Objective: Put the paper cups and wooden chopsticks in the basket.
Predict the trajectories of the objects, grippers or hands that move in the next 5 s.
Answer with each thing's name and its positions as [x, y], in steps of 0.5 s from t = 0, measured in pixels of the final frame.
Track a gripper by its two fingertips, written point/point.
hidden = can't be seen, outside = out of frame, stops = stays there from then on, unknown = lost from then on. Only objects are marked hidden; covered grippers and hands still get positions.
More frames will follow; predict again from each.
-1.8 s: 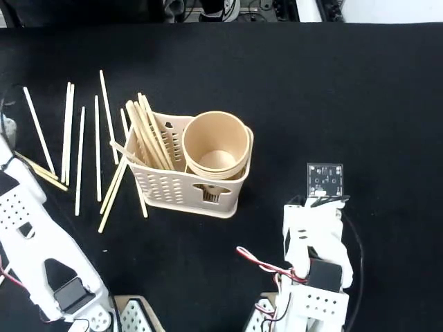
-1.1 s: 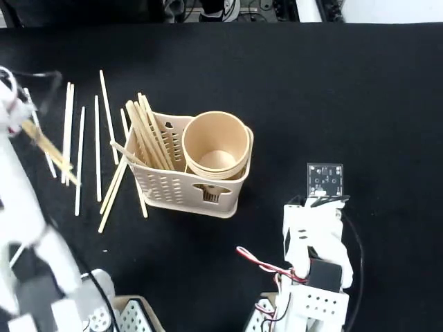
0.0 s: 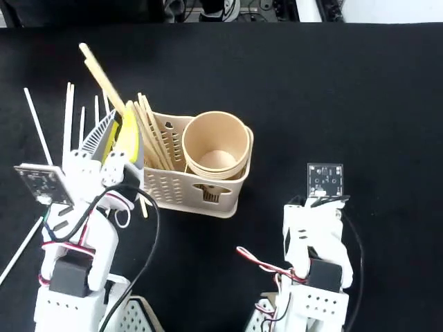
wooden chopstick: [113, 97] [137, 119] [156, 137] stops
wooden chopstick: [118, 109] [134, 129] [147, 145] stops
wooden chopstick: [14, 261] hidden [14, 261] hidden hidden hidden [12, 261] [15, 261] [14, 261] hidden [61, 109]
left gripper: [117, 109]/[129, 106] [65, 150]/[88, 144] [15, 197]/[46, 187] [24, 227]/[53, 231] [28, 223]/[57, 234] [21, 219]/[48, 229] [20, 224]/[38, 232] [26, 230]/[40, 236] [26, 235]/[36, 241] [14, 180]/[23, 183] [5, 120]/[13, 117]

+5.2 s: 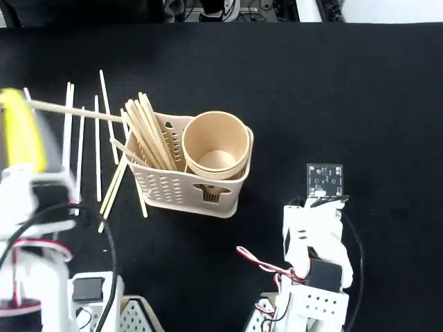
wooden chopstick: [61, 109] [109, 119] [136, 139] [147, 145] stops
wooden chopstick: [40, 132] [40, 132] [40, 132] [40, 132] [40, 132] hidden hidden [35, 118] [24, 113] [88, 108] [124, 102]
left gripper: [1, 95]/[10, 91] [77, 94]/[92, 89] [76, 99]/[107, 97] [39, 110]/[78, 105] [24, 134]/[55, 124] [35, 133]/[50, 127] [36, 123]/[46, 119] [27, 110]/[35, 107] [10, 96]/[18, 96] [88, 113]/[98, 112] [124, 120]/[133, 119]
right gripper: [311, 216]/[320, 216] [311, 216]/[320, 216] [311, 216]/[320, 216] [311, 216]/[320, 216] [311, 216]/[320, 216] [311, 216]/[320, 216] [311, 216]/[320, 216] [308, 217]/[316, 217] [291, 222]/[300, 220] [286, 224]/[295, 222] [285, 224]/[293, 222]

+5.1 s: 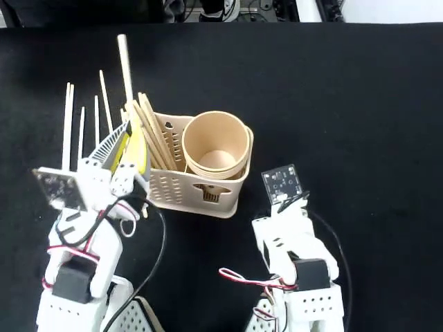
wooden chopstick: [129, 100] [119, 96] [102, 77] [111, 70] [126, 77] [150, 113] [167, 137] [171, 138] [174, 138] stops
left gripper: [129, 120]/[138, 120] [118, 116]/[126, 115] [104, 95]/[113, 93] [112, 82]/[121, 80] [126, 89]/[134, 89] [138, 94]/[151, 95] [126, 102]/[146, 103] [93, 111]/[118, 108] [59, 120]/[90, 114] [49, 125]/[76, 119] [54, 127]/[70, 124]

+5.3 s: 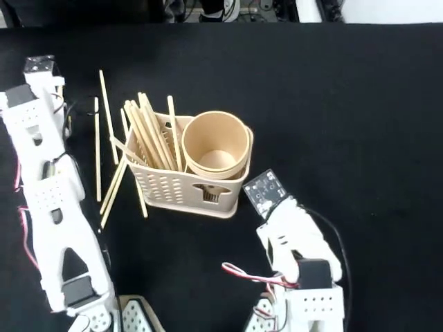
wooden chopstick: [61, 134] [47, 126] [36, 110] [25, 100] [64, 115] [119, 111] [141, 153] stops
wooden chopstick: [64, 136] [54, 137] [54, 137] [54, 137] [54, 137] [54, 137] [54, 137] [54, 137] [57, 135] [61, 133] [62, 133]
wooden chopstick: hidden [30, 183] [37, 185] [55, 193] [55, 193] [55, 193] [55, 193] [55, 193] [59, 192] [62, 190] [49, 181]
left gripper: [57, 129]/[67, 127] [45, 118]/[55, 115] [35, 105]/[45, 101] [21, 103]/[31, 100] [71, 120]/[84, 116] [121, 122]/[131, 122] [107, 128]/[137, 124] [29, 140]/[66, 134] [45, 154]/[70, 152] [60, 169]/[75, 169] [50, 168]/[59, 170]

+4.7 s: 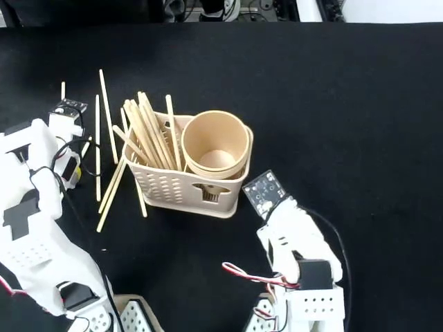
wooden chopstick: [62, 133] [62, 133] [62, 133] [62, 133] [62, 133] [62, 133] [62, 133] [61, 133] [58, 133] hidden [45, 135]
wooden chopstick: [64, 190] [39, 176] [10, 131] [75, 103] [130, 146] [139, 158] stops
left gripper: [66, 174]/[76, 176] [39, 165]/[47, 167] [7, 119]/[8, 118] [71, 99]/[80, 94] [122, 113]/[145, 112] [79, 109]/[109, 105] [30, 107]/[62, 98] [41, 122]/[61, 116] [46, 130]/[56, 127] [27, 133]/[36, 130] [39, 127]/[47, 124]

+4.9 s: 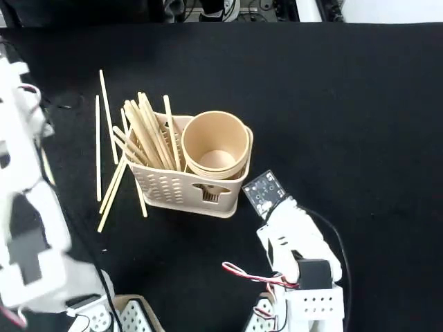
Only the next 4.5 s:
wooden chopstick: [39, 138] [71, 122] [104, 106] [137, 102] [165, 137] stops
left gripper: [32, 129]/[40, 125] [68, 121]/[76, 119] [105, 114]/[113, 113] [134, 111]/[146, 110] [119, 116]/[149, 113] [56, 103]/[92, 93] [63, 100]/[95, 94] [73, 107]/[97, 103] [84, 113]/[99, 111] [85, 119]/[94, 117]

